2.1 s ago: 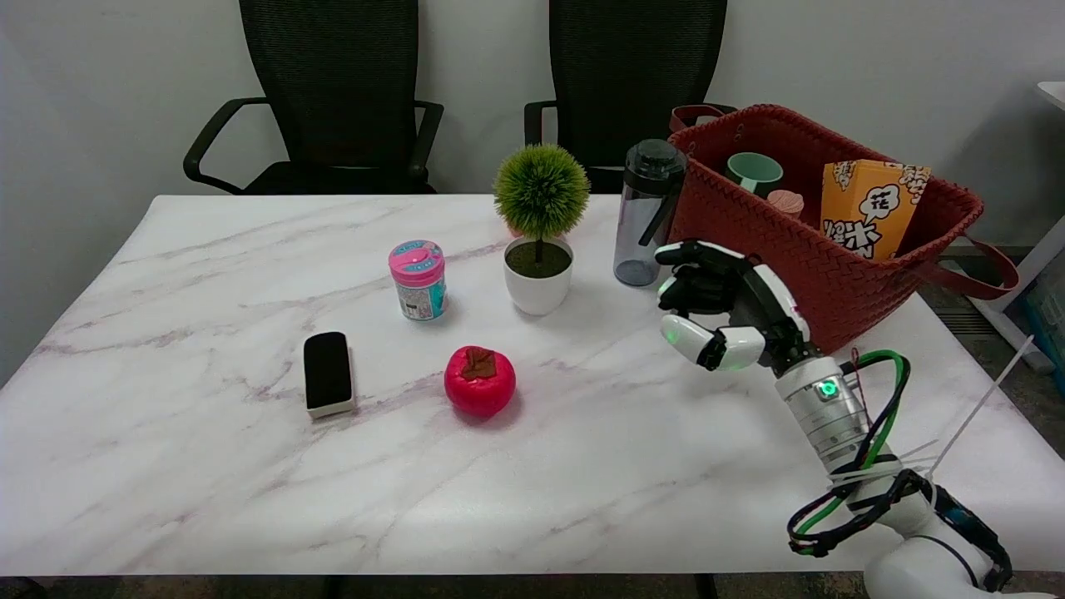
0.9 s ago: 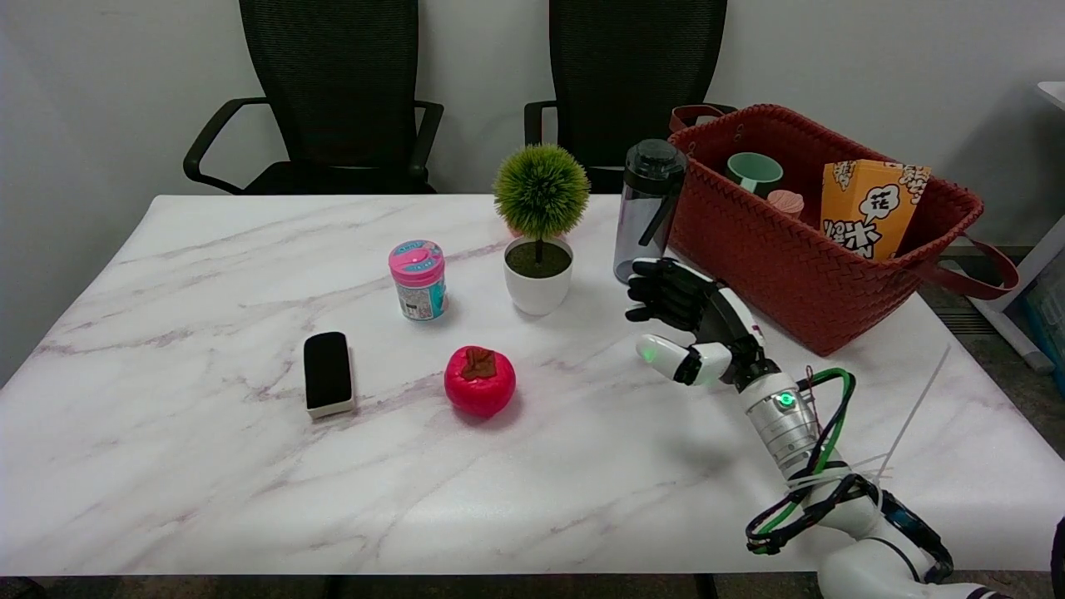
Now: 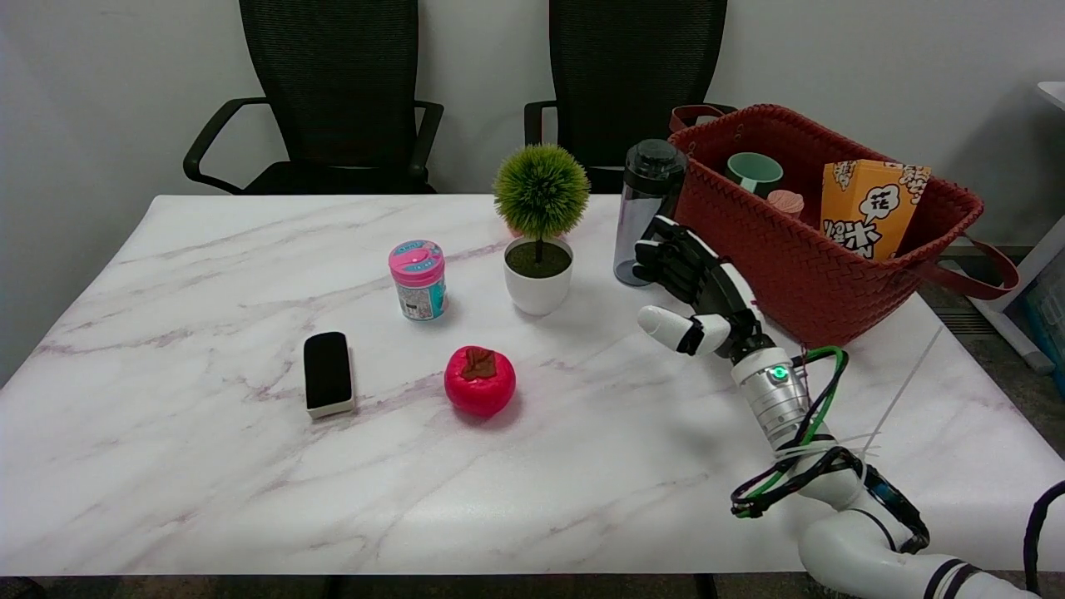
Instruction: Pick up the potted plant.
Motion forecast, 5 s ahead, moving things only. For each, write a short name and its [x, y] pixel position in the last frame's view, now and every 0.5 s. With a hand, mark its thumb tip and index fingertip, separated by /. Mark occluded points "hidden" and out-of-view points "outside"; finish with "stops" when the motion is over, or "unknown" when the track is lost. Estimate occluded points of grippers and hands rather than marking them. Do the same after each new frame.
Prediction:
small green plant in white pot: [541, 226] [541, 226] [541, 226] [541, 226] [538, 225] [524, 222] [515, 220] [526, 223] [536, 225] stops
five-fingered robot hand: [641, 313]/[644, 228] [621, 311]/[629, 227] [600, 305]/[604, 235] [586, 301]/[591, 240] [574, 291]/[581, 236] [560, 284]/[567, 229] [554, 283]/[565, 227] [569, 285]/[584, 222] [585, 287]/[603, 217] [592, 287]/[605, 221] [589, 285]/[598, 228]

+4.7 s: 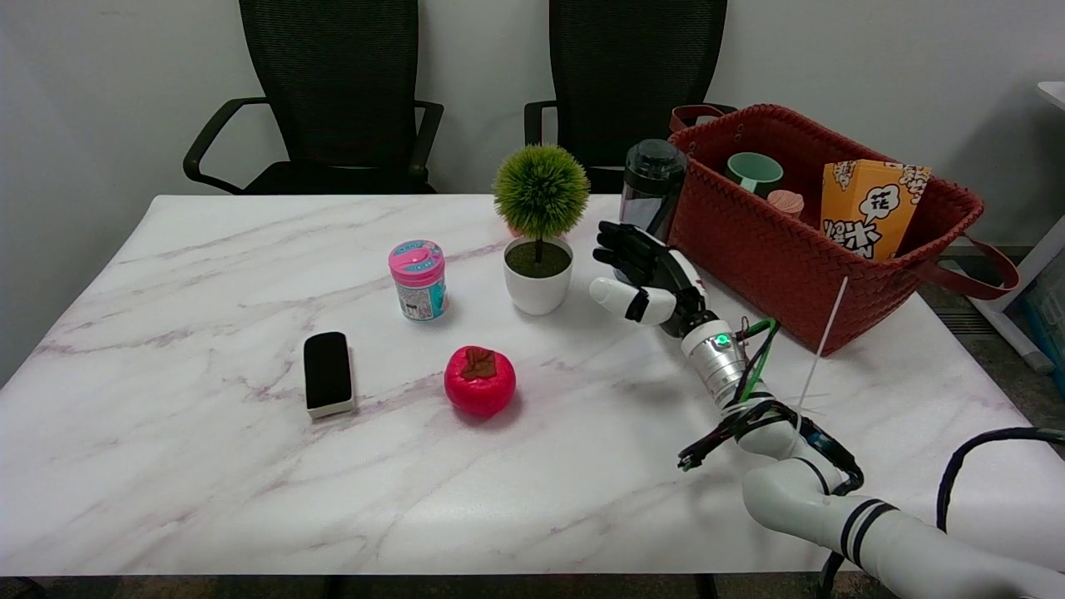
five-fingered robot hand: [592, 286]/[601, 225] [587, 285]/[596, 230] [582, 283]/[594, 228] [577, 283]/[592, 230] [574, 286]/[601, 221] [566, 296]/[602, 225] [549, 303]/[592, 225] [538, 311]/[586, 230] [548, 310]/[596, 230] [546, 304]/[593, 226] [544, 298]/[589, 222]

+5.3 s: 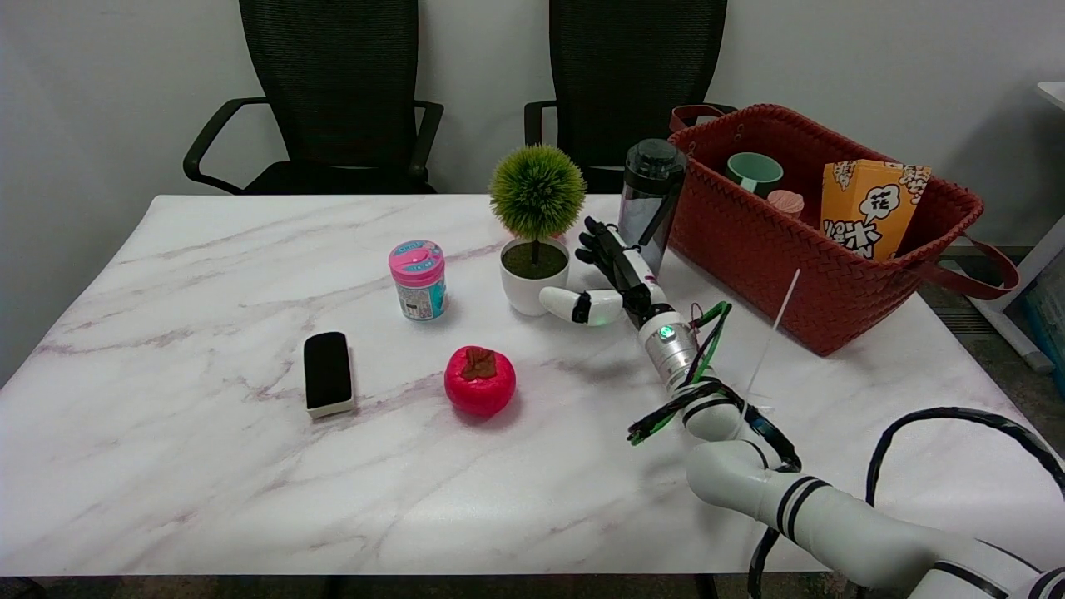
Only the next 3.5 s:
small green plant in white pot: [536, 226] [536, 226] [536, 226] [536, 226] [537, 226] [536, 224] [535, 205] [534, 183]
five-fingered robot hand: [543, 295]/[587, 220] [536, 295]/[580, 222] [529, 295]/[573, 225] [522, 295]/[566, 228] [518, 293]/[556, 236] [516, 292]/[551, 239] [513, 279]/[549, 223] [509, 263]/[548, 201]

